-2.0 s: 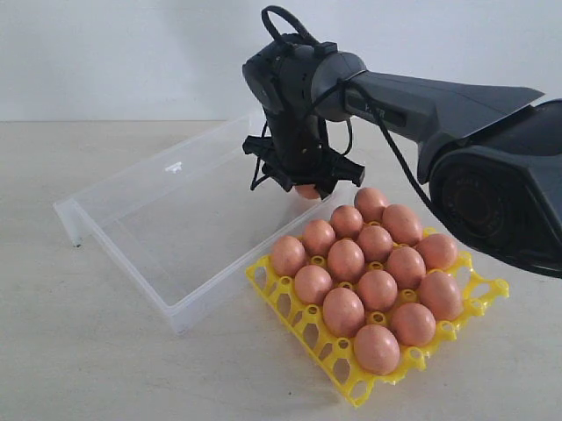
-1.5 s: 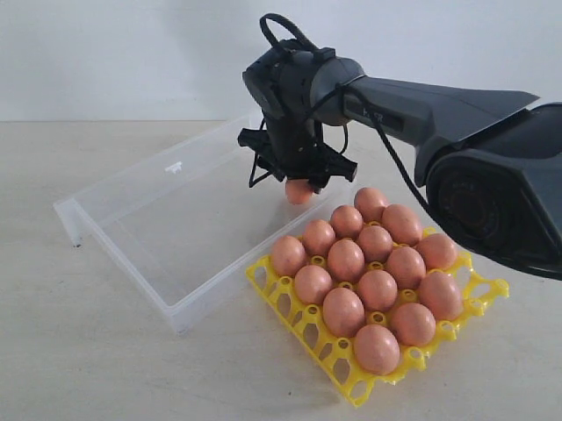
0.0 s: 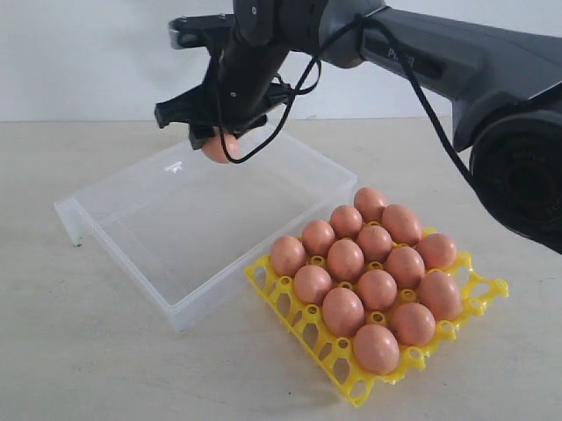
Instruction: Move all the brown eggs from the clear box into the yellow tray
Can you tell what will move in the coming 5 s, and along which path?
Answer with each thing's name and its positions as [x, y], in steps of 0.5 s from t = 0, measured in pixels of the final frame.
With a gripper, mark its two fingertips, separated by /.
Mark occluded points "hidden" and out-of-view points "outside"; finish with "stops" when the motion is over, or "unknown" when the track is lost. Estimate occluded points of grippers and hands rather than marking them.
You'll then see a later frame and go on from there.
brown egg: [220, 145] [176, 147] [336, 130] [475, 90] [478, 167] [489, 225] [477, 253] [456, 265] [461, 270] [468, 276] [470, 277]
robot's right gripper: [191, 143]/[226, 135] [48, 90]/[87, 88] [283, 201]/[308, 179] outside [463, 92]/[479, 98] [469, 221]/[492, 220] [461, 234]/[482, 235] [431, 250]/[451, 246] [437, 255]/[460, 250] [438, 249]/[462, 243] [441, 249]/[465, 240]

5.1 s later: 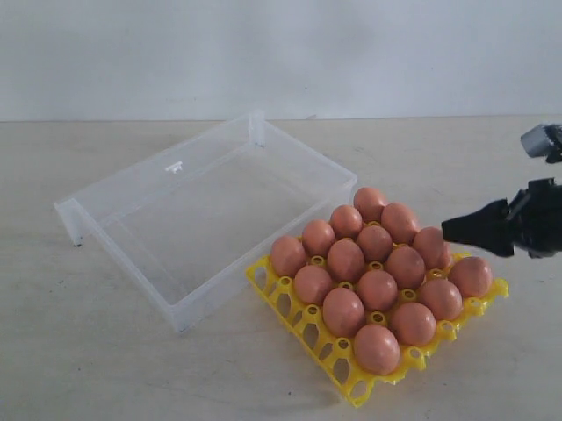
robot's right gripper: [443, 231]/[467, 225] outside outside outside outside outside outside outside outside stops

